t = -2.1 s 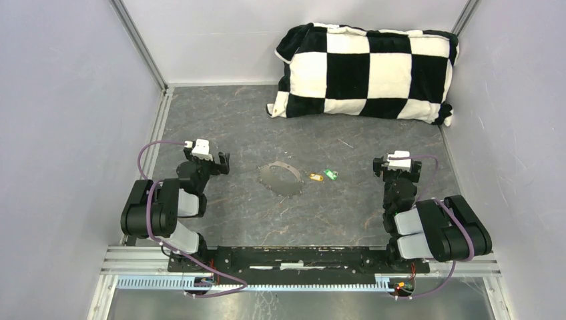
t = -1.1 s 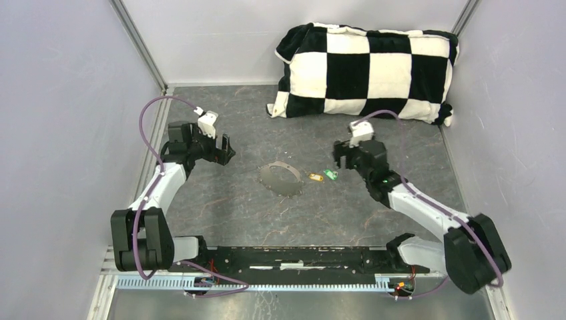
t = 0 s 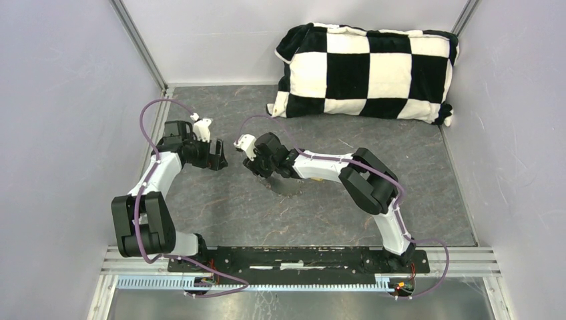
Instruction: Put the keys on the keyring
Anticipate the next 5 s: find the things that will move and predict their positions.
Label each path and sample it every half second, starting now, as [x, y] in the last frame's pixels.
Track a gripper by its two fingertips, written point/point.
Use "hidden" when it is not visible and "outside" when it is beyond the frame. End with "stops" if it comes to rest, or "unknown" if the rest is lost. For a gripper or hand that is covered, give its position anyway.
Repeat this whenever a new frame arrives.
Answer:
metal plate with keyrings: [281, 179] [281, 179] [279, 181] [270, 186] [254, 194] [241, 199] [238, 196] [236, 193] [233, 188] [227, 175] [223, 161]
robot's left gripper: [207, 159]/[226, 164] [206, 158]/[225, 163] [212, 161]/[229, 169] [222, 163]/[229, 176] [232, 182]/[235, 194] [238, 180]/[240, 201] [239, 177]/[242, 202] [240, 175]/[244, 194] [241, 177]/[241, 178] [233, 162]/[233, 162] [229, 154]/[229, 154]
robot's right gripper: [255, 172]/[260, 164] [258, 166]/[261, 163] [257, 169]/[257, 169] [251, 172]/[251, 172] [246, 181]/[246, 181] [241, 182]/[241, 182] [238, 177]/[238, 177] [234, 176]/[234, 176] [233, 166]/[233, 166] [240, 180]/[247, 168] [246, 191]/[250, 180]

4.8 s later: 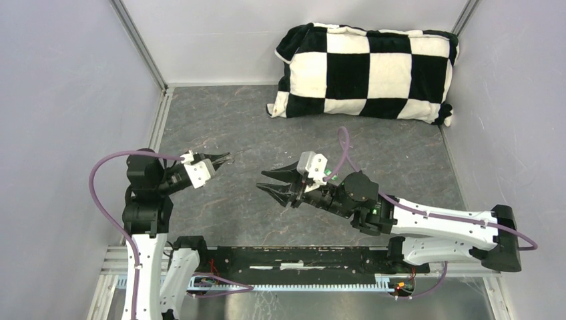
metal plate with keyrings: [221, 159] [225, 163] [235, 161] [240, 165] [241, 168] [241, 169] [241, 173] [239, 176] [236, 181] [233, 189] [239, 202]
robot's left gripper: [230, 155]/[230, 155] [229, 158]/[229, 158] [236, 159]/[236, 159] [239, 162]/[239, 162] [240, 166]/[240, 166] [240, 167]/[240, 167] [240, 172]/[240, 172] [239, 172]/[239, 172] [236, 172]/[240, 183] [236, 173]/[240, 188] [236, 179]/[241, 200]
robot's right gripper: [256, 183]/[260, 173] [240, 193]/[244, 181] [240, 183]/[244, 173] [243, 175]/[245, 169] [235, 173]/[237, 167] [230, 172]/[232, 166] [226, 169]/[227, 165] [228, 165]/[228, 165] [237, 170]/[237, 170] [234, 178]/[234, 178] [240, 184]/[240, 184]

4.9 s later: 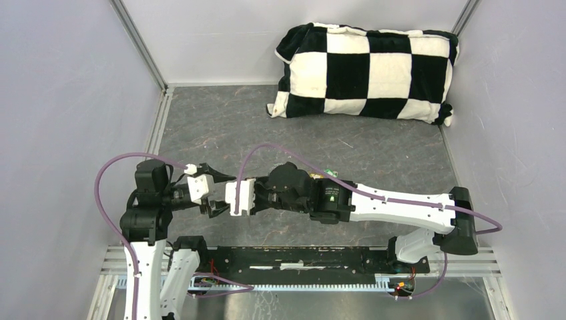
metal plate with keyrings: [237, 201] [254, 208] [251, 212] [250, 213] [251, 219] [254, 215] [253, 217] stops
robot's left gripper: [236, 179]/[241, 199] [238, 186]/[240, 195] [239, 195]/[240, 202] stops
robot's right gripper: [239, 185]/[239, 185] [243, 190]/[243, 190] [238, 193]/[238, 193] [236, 196]/[236, 196] [233, 197]/[233, 197] [235, 193]/[235, 186] [250, 202]/[248, 187] [247, 199]/[246, 189] [246, 199]/[245, 190] [245, 202]/[244, 189] [249, 206]/[247, 192]

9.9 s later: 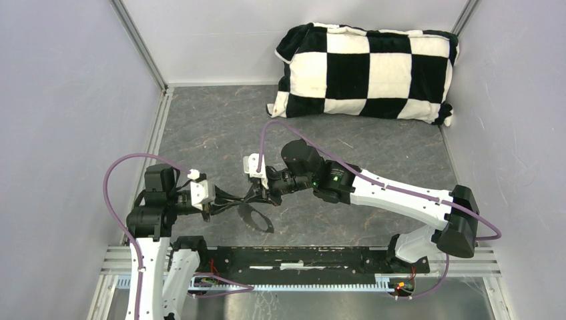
metal plate with keyrings: [256, 217] [258, 217] [247, 214] [245, 212] [248, 210] [251, 210] [245, 214] stops
robot's left gripper: [243, 200]/[243, 200] [243, 197]/[244, 203] [241, 188]/[243, 205] [236, 188]/[238, 197] [237, 197]/[237, 198] [240, 193]/[241, 204] stops

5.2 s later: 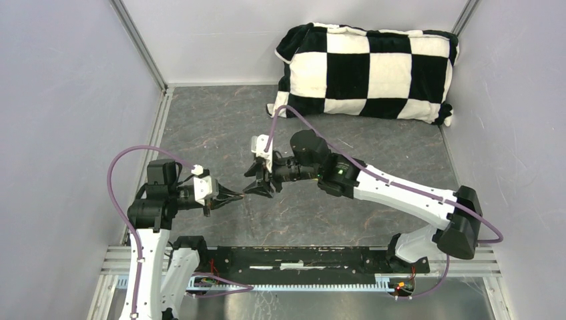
robot's right gripper: [244, 189]/[245, 175] [304, 169]/[316, 156] [326, 174]/[337, 167] [320, 169]/[329, 164] [306, 170]/[313, 165] [307, 173]/[310, 171] [309, 173]/[309, 173] [309, 179]/[309, 179] [309, 178]/[314, 174] [308, 175]/[310, 173] [307, 173]/[307, 173]

